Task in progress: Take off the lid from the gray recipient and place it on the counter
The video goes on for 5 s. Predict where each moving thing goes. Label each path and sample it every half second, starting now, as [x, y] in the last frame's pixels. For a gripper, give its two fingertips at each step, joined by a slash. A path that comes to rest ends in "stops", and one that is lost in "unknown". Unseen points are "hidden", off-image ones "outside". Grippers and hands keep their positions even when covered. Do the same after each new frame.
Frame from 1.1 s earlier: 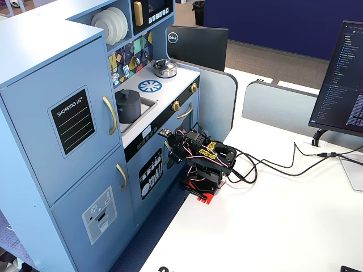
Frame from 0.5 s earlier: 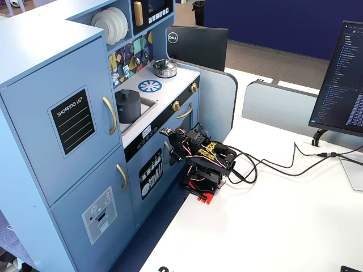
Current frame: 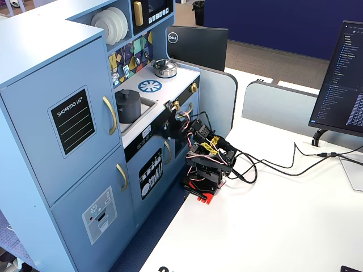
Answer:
gray pot lid: [127, 97] [127, 97] [127, 97] [127, 97] [127, 97] [127, 97] [126, 96] [134, 88] [151, 77] [160, 85] [159, 92]
black robot gripper: [150, 134]/[152, 131] [146, 105]/[150, 101] [135, 101]/[144, 95] [128, 99]/[139, 91] [123, 98]/[133, 90] [119, 98]/[126, 92] [120, 95]/[123, 93] [130, 86]/[133, 84] [149, 74]/[153, 73] [157, 83]/[161, 81] [155, 90]/[159, 88]

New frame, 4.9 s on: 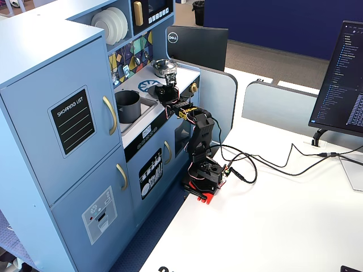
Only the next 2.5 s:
black robot gripper: [155, 88]/[159, 87] [155, 97]/[159, 95] [156, 106]/[159, 104] [156, 114]/[158, 112] [162, 142]/[164, 140] [169, 169]/[170, 167]

